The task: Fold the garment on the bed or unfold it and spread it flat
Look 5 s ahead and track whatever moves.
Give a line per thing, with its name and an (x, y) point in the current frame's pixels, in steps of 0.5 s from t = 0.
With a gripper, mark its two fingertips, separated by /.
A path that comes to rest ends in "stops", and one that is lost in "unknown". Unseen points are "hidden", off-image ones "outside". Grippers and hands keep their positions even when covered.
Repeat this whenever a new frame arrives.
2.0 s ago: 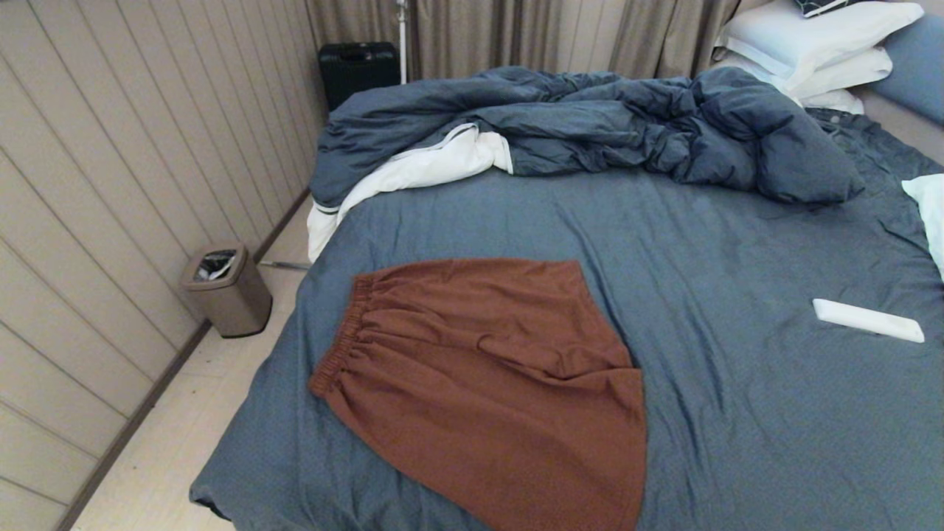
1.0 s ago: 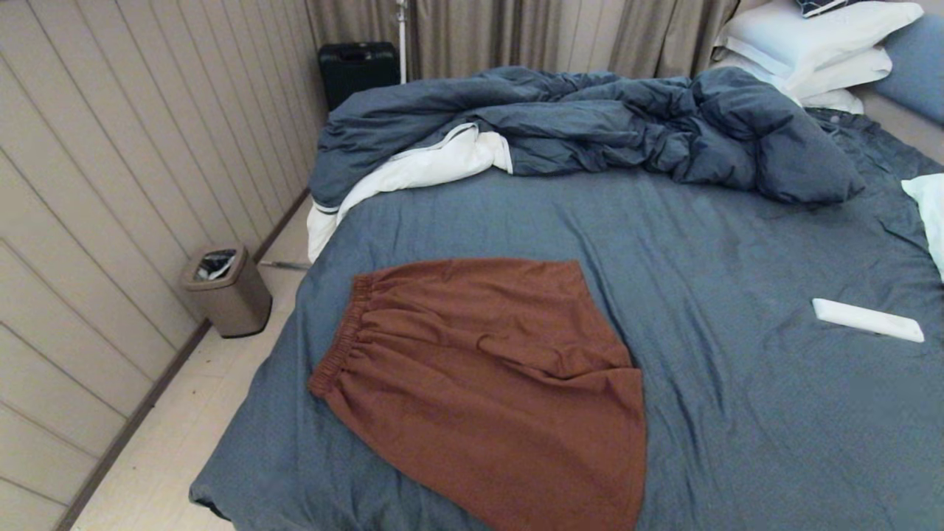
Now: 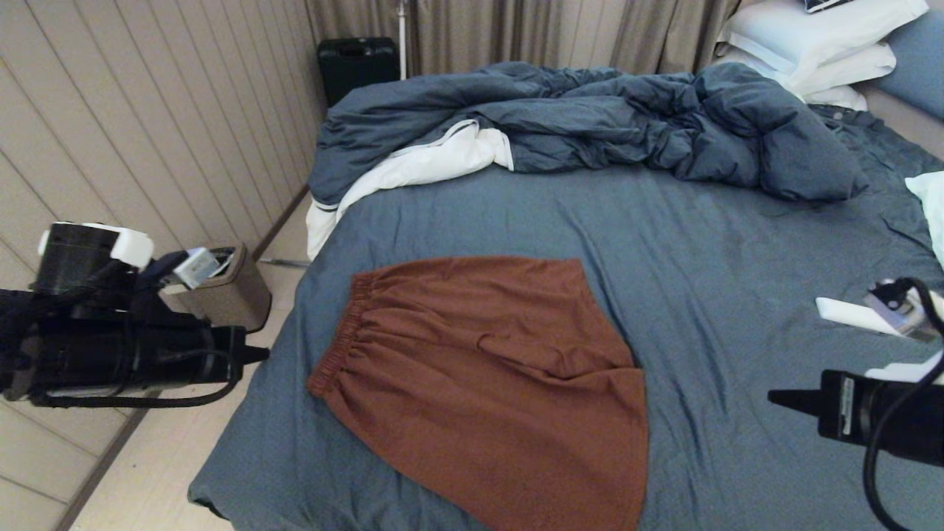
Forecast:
robot's left gripper: (261, 360)/(262, 360) (291, 380)/(318, 378) (309, 376)/(351, 375) (312, 373)/(358, 371) (296, 379)/(345, 378) (317, 390)/(349, 390) (335, 391)/(338, 391) stops
robot's right gripper: (771, 400)/(774, 401) (743, 406)/(746, 406) (733, 410)/(735, 411) (737, 406)/(739, 407) (738, 410)/(740, 411) (737, 408)/(739, 409) (734, 418)/(736, 418) (759, 508)/(761, 509) outside outside outside

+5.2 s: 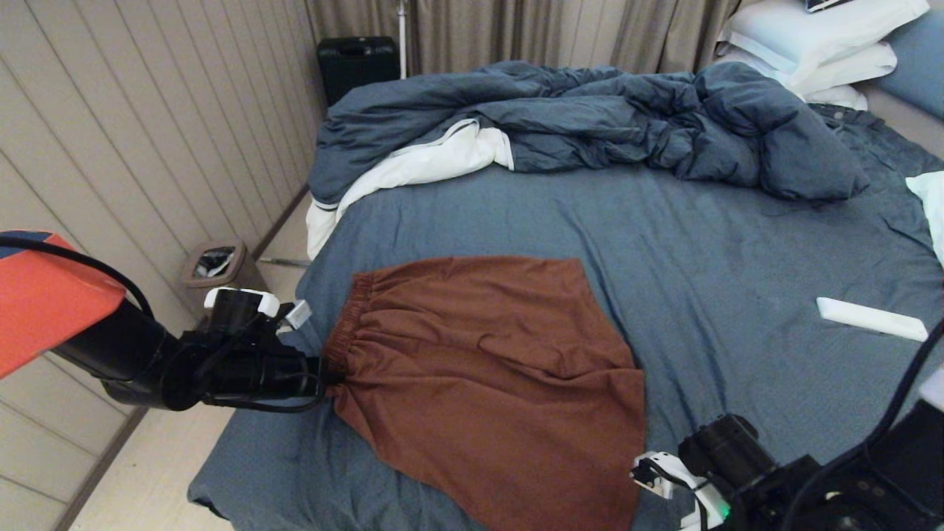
robot's left gripper: (339, 384)/(341, 384) (339, 383)/(341, 383) (339, 383)/(341, 383) (339, 383)/(341, 383) (340, 381)/(342, 381) (340, 384)/(342, 383) (337, 379)/(340, 379) (334, 425)/(337, 425) (340, 420)/(342, 420) (336, 404)/(339, 404) (330, 412)/(333, 412)
robot's right gripper: outside outside outside outside/(599, 512) outside outside outside outside outside outside outside

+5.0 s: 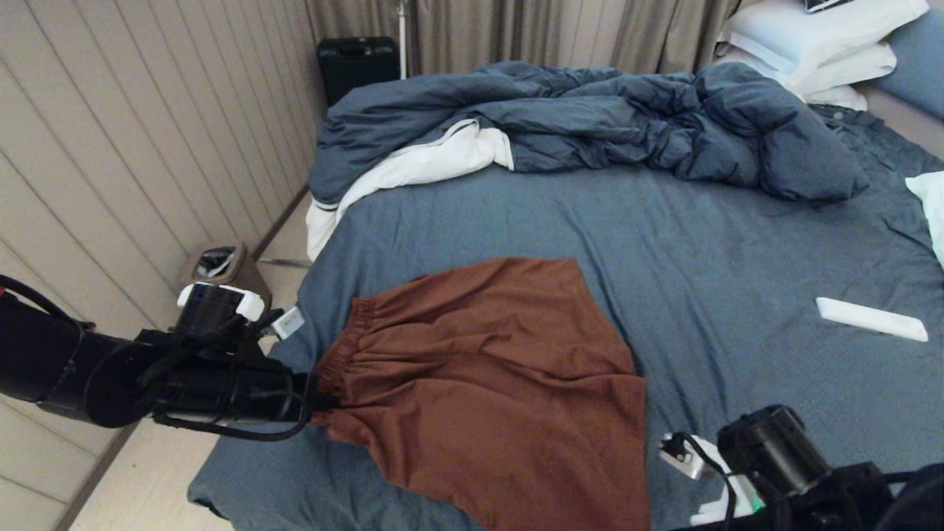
brown shorts: (496, 395) (488, 411) (482, 426) (483, 429) (486, 412) (490, 386) (484, 368) (481, 358) stops
robot's left gripper: (330, 412)/(333, 412) (313, 442)/(316, 442) (299, 482)/(302, 483) (306, 485)/(309, 486) (314, 456)/(317, 456) (298, 416)/(301, 416) (298, 403)/(301, 403) (302, 403)/(305, 403) (294, 395)/(321, 389) (271, 376)/(314, 365) (221, 361)/(274, 345)
robot's right gripper: outside outside outside outside (659, 468)/(661, 468) (627, 369)/(628, 369) (606, 319)/(608, 319) (582, 304)/(584, 305) (578, 316)/(580, 316) stops

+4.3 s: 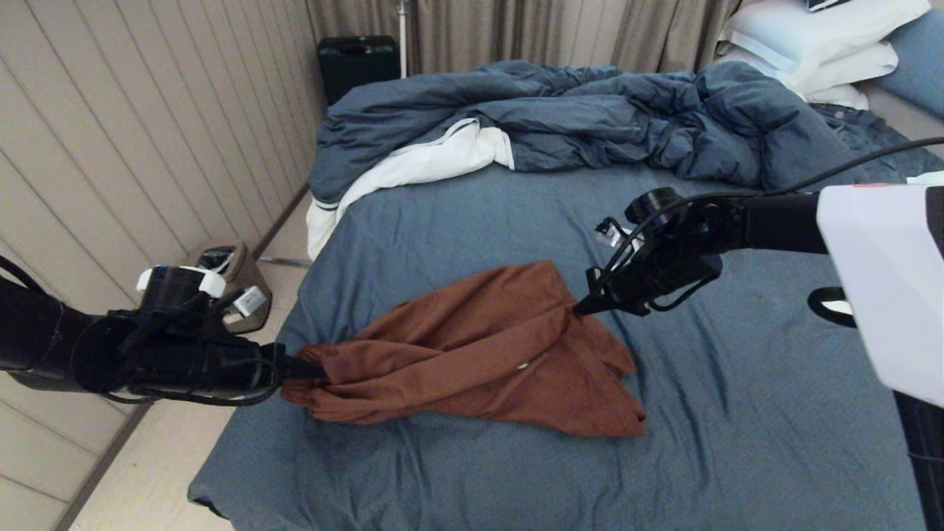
robot's left gripper: (282, 386)/(319, 377) (250, 365)/(298, 352) (208, 389)/(266, 374) (213, 445)/(278, 424) (283, 439)/(349, 424) (310, 436)/(377, 422) (295, 428)/(360, 405) (310, 425)/(373, 400) (317, 448)/(382, 426) (319, 460)/(384, 439) (320, 449)/(383, 431)

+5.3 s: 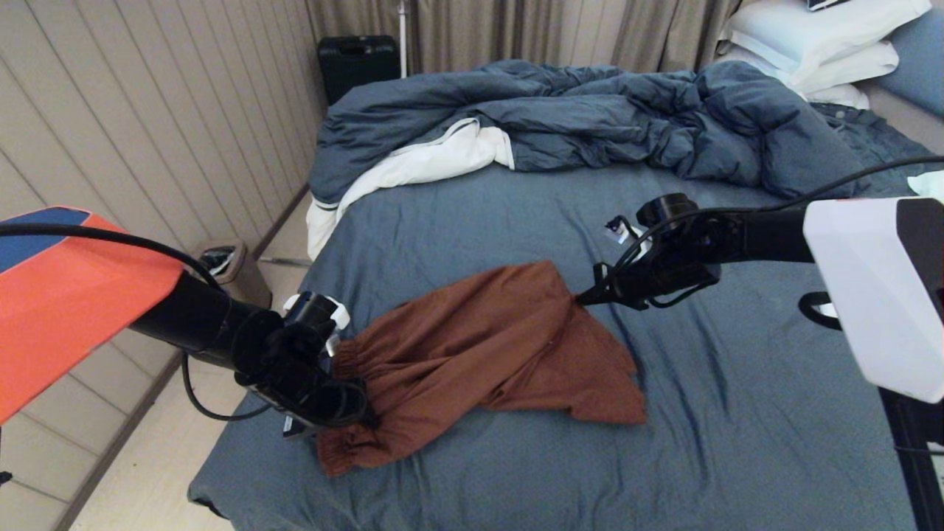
brown shorts: (479, 361) (477, 352) (475, 343) (468, 334) (461, 338) (455, 364) (456, 381) (450, 392) (453, 369) (456, 349) (460, 344)
robot's left gripper: (335, 443)/(373, 432) (354, 431)/(360, 429) (351, 380)/(358, 378) (338, 341)/(344, 339) (338, 370)/(345, 367) (334, 415)/(341, 413) (329, 435)/(337, 433) (319, 465)/(327, 463) (330, 419)/(337, 417) (332, 393)/(338, 391) (346, 358)/(352, 355)
robot's right gripper: (581, 304)/(582, 305) (580, 304)/(581, 305) (578, 297)/(579, 297) (573, 283)/(574, 284) (579, 298)/(580, 298) (604, 334)/(606, 334) (624, 340)/(626, 340) (643, 343)/(644, 343) (582, 307)/(583, 308) (557, 296)/(558, 296) (557, 299)/(558, 299)

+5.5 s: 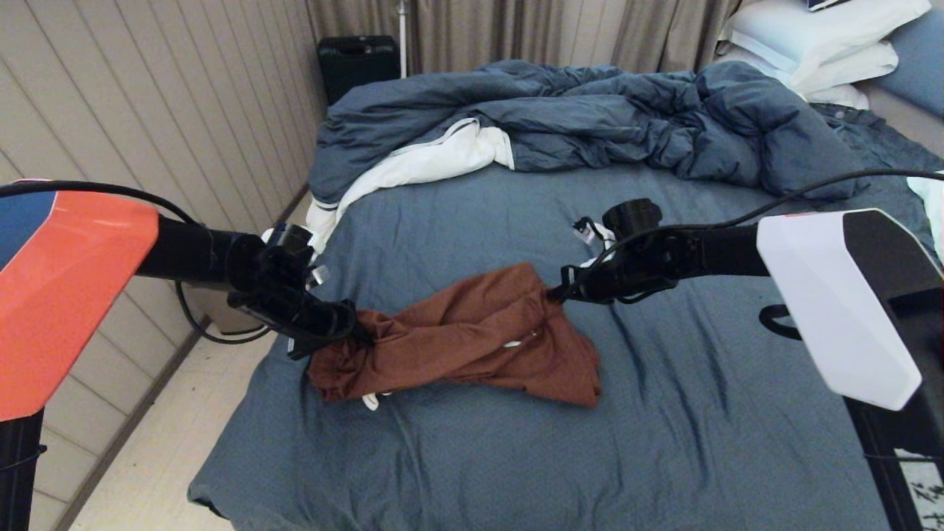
robot's left gripper: (339, 361)/(368, 348) (314, 373)/(363, 353) (305, 399)/(368, 377) (345, 431)/(414, 417) (351, 419)/(416, 405) (341, 399)/(402, 376) (336, 399)/(398, 374) (326, 388)/(387, 361) (344, 373)/(371, 361) (352, 368)/(353, 367) (334, 393)/(336, 392)
robot's right gripper: (551, 298)/(553, 298) (550, 300)/(552, 300) (550, 299)/(551, 299) (550, 299)/(551, 299) (550, 299)/(551, 300) (550, 300)/(552, 300) (550, 300)/(551, 300) (548, 303)/(549, 303) (547, 304)/(548, 304) (547, 304)/(548, 304) (556, 320)/(557, 320)

